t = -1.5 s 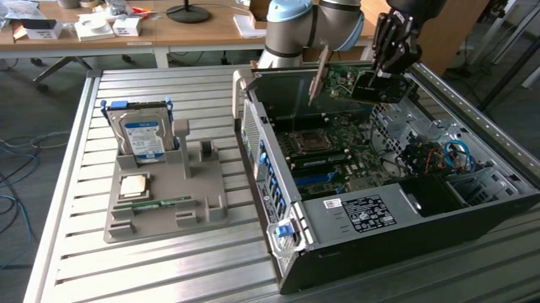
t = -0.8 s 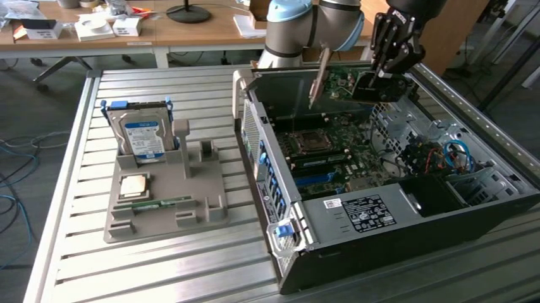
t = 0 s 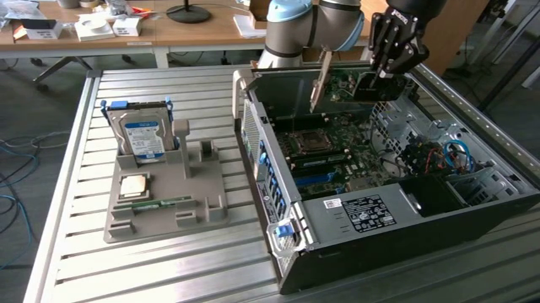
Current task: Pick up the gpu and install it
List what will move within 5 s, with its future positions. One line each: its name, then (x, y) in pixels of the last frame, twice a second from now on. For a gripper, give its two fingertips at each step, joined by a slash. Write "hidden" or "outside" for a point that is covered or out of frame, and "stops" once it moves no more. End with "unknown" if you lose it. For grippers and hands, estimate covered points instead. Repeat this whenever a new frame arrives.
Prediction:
green graphics card: (359, 85) (360, 85) (360, 85) (360, 85) (359, 85) (354, 86) (351, 87) stops
gripper: (371, 79)/(375, 85) (371, 79)/(376, 85) (371, 79)/(376, 85) (371, 79)/(376, 85) (370, 80)/(374, 85) (366, 80)/(370, 86) (361, 80)/(365, 86) (361, 80)/(365, 86) (360, 81)/(365, 87) stops

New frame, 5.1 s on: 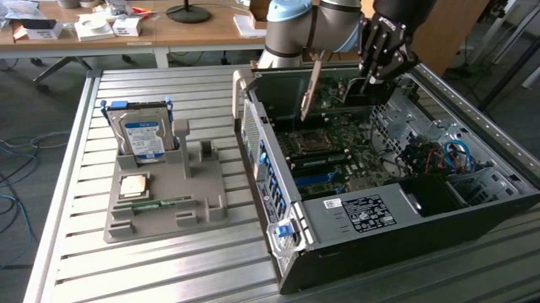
green graphics card: (350, 91) (350, 92) (350, 93) (349, 95) (348, 100) (346, 104) (345, 108) (344, 111) (343, 113) (341, 116) (340, 119)
gripper: (361, 85)/(366, 91) (361, 86)/(366, 92) (361, 86)/(366, 92) (360, 89)/(364, 95) (359, 93)/(363, 99) (357, 98)/(361, 104) (356, 101)/(360, 108) (355, 104)/(359, 110) (353, 106)/(357, 112) (352, 109)/(356, 115) (351, 112)/(354, 118)

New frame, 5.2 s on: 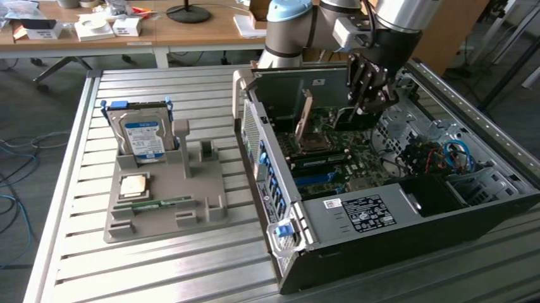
green graphics card: (340, 120) (341, 121) (343, 124) (344, 126) (343, 128) (343, 130) (341, 135) (340, 138) (339, 141) stops
gripper: (350, 113)/(354, 119) (351, 114)/(355, 120) (353, 117)/(357, 123) (355, 119)/(359, 126) (355, 120)/(359, 126) (354, 124)/(358, 130) (353, 128)/(357, 134) (351, 131)/(355, 138) (350, 134)/(354, 141) stops

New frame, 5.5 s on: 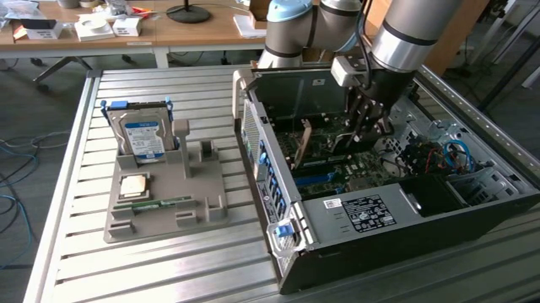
green graphics card: (337, 145) (336, 146) (335, 148) (334, 149) (333, 150) (331, 150) (330, 151) (330, 152) stops
gripper: (348, 138)/(352, 145) (348, 140)/(351, 146) (346, 141)/(350, 148) (346, 142)/(349, 149) (345, 143)/(348, 149) (342, 143)/(346, 150) (342, 144)/(345, 151) (343, 146)/(346, 153) (342, 147)/(346, 154) (341, 148)/(344, 155) (338, 148)/(341, 155)

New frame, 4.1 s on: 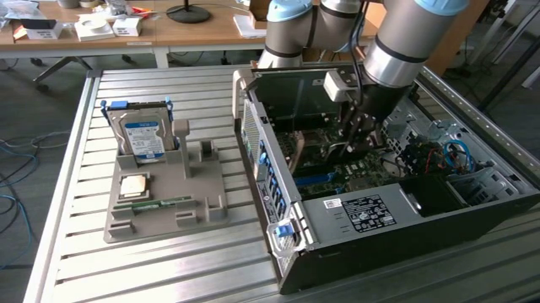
green graphics card: (330, 154) (329, 155) (327, 155) (326, 156) (325, 157) (323, 158) (321, 159) stops
gripper: (342, 147)/(345, 154) (340, 148)/(344, 155) (337, 148)/(341, 155) (337, 149)/(340, 156) (337, 151)/(341, 157) (333, 152)/(336, 159) stops

